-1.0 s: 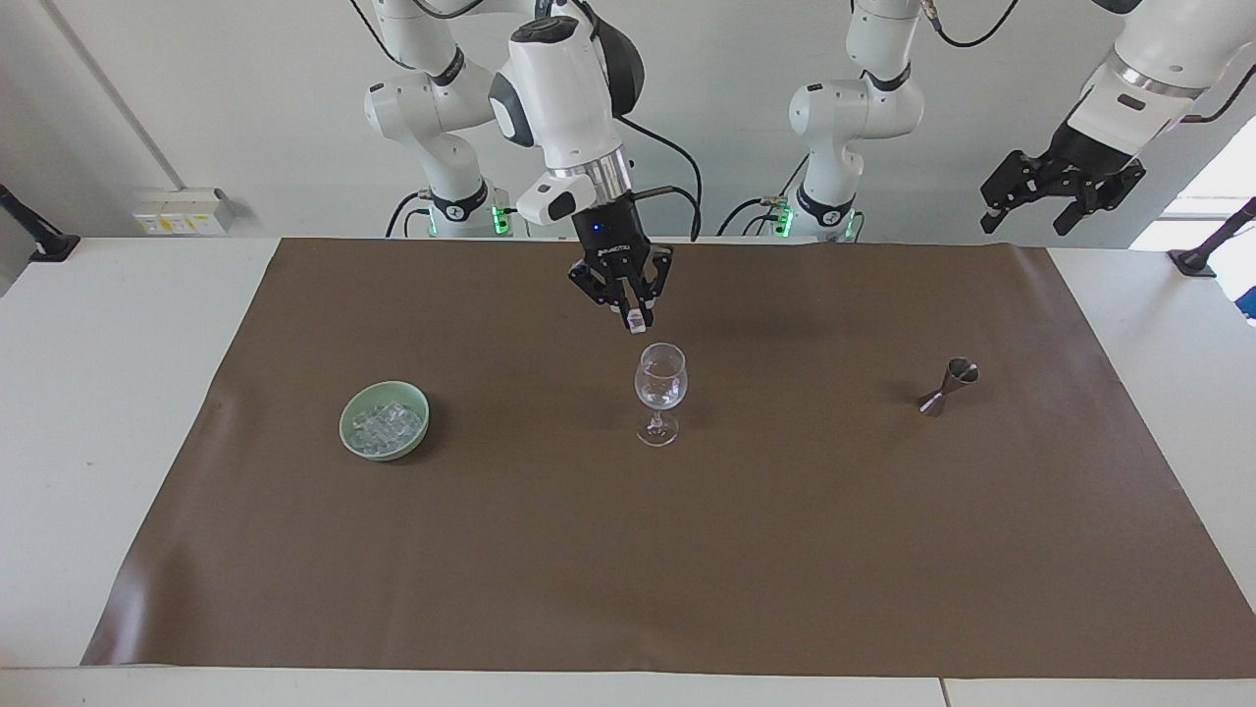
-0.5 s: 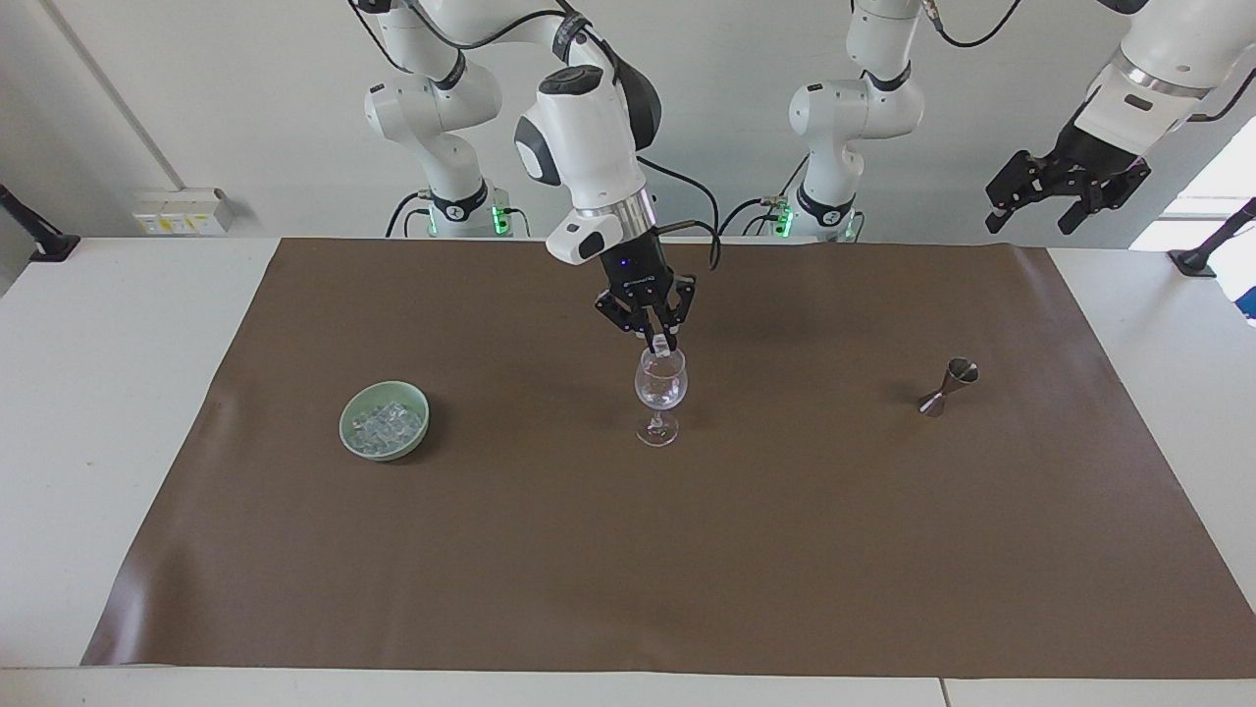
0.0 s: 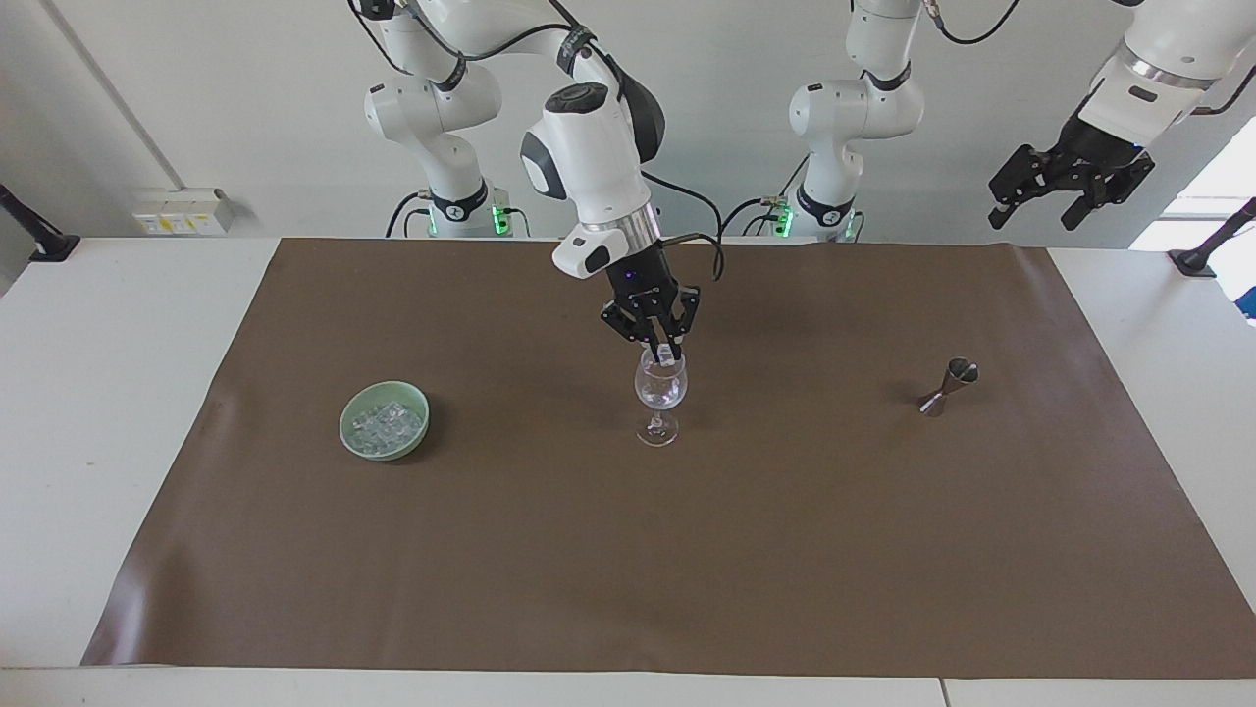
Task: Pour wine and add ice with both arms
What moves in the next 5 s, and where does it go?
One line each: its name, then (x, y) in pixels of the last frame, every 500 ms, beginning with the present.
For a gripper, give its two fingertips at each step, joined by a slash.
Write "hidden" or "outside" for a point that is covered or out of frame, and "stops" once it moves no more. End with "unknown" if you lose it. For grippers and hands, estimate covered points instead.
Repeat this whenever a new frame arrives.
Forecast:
clear ice cube: (665, 353) (665, 357) (661, 389) stops
robot's right gripper: (663, 359)/(677, 357) (658, 361)/(679, 358) (652, 360)/(686, 356) (640, 343)/(700, 332) (556, 320)/(622, 316) (476, 281)/(542, 283) (379, 262)/(446, 268) (331, 251)/(398, 256) (293, 263)/(357, 271) (290, 278)/(352, 288) (265, 254)/(330, 265)

